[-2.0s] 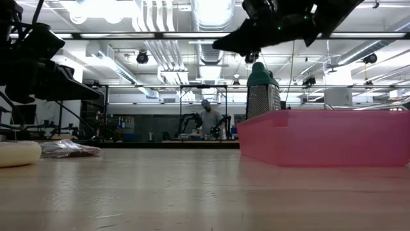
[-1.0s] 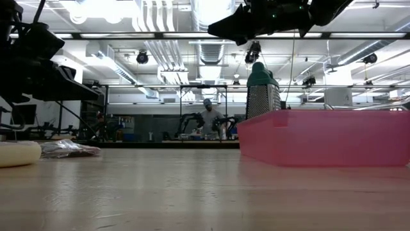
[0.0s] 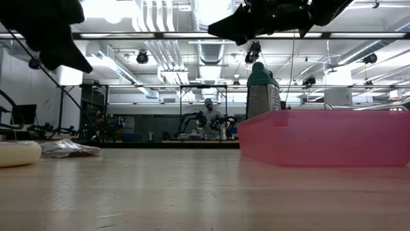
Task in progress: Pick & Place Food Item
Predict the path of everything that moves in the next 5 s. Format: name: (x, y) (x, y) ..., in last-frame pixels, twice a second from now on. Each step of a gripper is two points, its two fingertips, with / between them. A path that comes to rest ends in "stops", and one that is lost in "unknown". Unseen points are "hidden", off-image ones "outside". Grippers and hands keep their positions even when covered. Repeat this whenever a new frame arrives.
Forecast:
red foil snack packet: (67, 149) (67, 149) (67, 149) (67, 149) (67, 149) (68, 149) (68, 150) (68, 150) (68, 149) (69, 149) (93, 141)
robot's left gripper: (91, 71)/(91, 71) (96, 100)/(97, 100) (76, 110)/(85, 108) (59, 120)/(80, 118) (48, 132)/(71, 132) (48, 152)/(73, 154) (50, 154)/(73, 156) (57, 154)/(70, 155) (63, 154)/(68, 155) (68, 154)/(69, 154) (103, 135)/(103, 135)

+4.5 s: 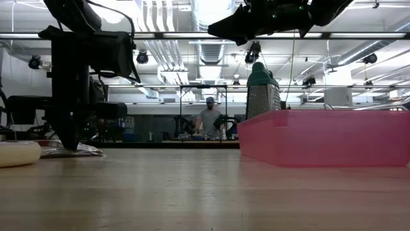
red foil snack packet: (69, 149) (93, 141) (118, 133) (144, 123) (168, 106) (197, 86) (225, 69) (252, 82) (264, 99) (271, 115) hidden
robot's left gripper: (68, 154)/(69, 154) (103, 135)/(103, 135) (125, 118)/(125, 118) (144, 102)/(144, 102) (162, 87)/(162, 87) (191, 59)/(191, 59) (209, 44)/(209, 44) (229, 58)/(229, 58) (261, 72)/(261, 72) (264, 91)/(264, 91) (272, 115)/(272, 115)

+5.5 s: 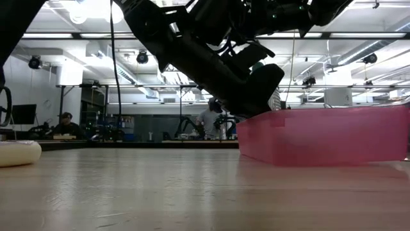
robot's left gripper: (273, 123)/(273, 123) (272, 122)/(277, 122) (267, 118)/(277, 119) (247, 114)/(256, 117) (209, 100)/(216, 103) (164, 95)/(168, 95) (159, 100)/(162, 99) (138, 100)/(142, 97) (52, 110)/(55, 107) (8, 118)/(13, 117) (10, 129)/(14, 130)

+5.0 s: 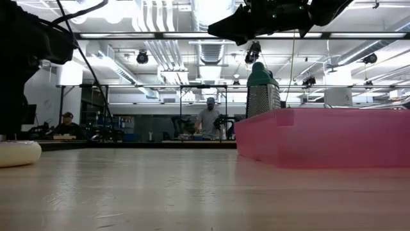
frosted toy donut: (8, 154) (8, 154) (8, 154) (20, 149) (73, 128) (125, 107) (171, 95) (191, 120) (210, 145) (222, 160) (221, 161)
robot's left gripper: (10, 129)/(14, 130) outside/(5, 148) (1, 147)/(5, 148) (7, 147)/(8, 147) (51, 114)/(51, 114) (132, 68)/(133, 67) (176, 86)/(175, 84) (204, 116)/(202, 115) (217, 143)/(216, 143) (219, 160)/(218, 160) (217, 158)/(211, 157)

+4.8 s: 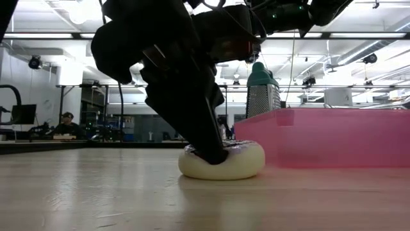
robot's left gripper: (219, 160)/(216, 161) (219, 125)/(209, 117) (202, 5)/outside (128, 1)/outside outside (121, 4)/outside (121, 5)/outside stops
robot's right gripper: (208, 27)/(208, 30) (208, 27)/(208, 30) (208, 27)/(208, 30) (208, 27)/(208, 30) (208, 25)/(207, 29) outside outside outside (199, 69)/(199, 73) (223, 109)/(224, 113) (217, 130)/(221, 138)

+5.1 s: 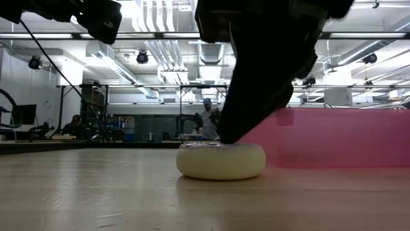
frosted toy donut: (220, 161) (222, 162) (222, 162) (201, 144) (197, 80) (268, 27) (320, 19) (371, 56) (400, 81) hidden hidden
robot's right gripper: (219, 138)/(223, 144) (225, 170)/(228, 169) (227, 169)/(228, 169) (205, 140)/(206, 141) (200, 64)/(202, 66) (278, 10)/(279, 12) outside/(314, 0) (362, 48)/(365, 48) (403, 96)/(406, 95) outside outside

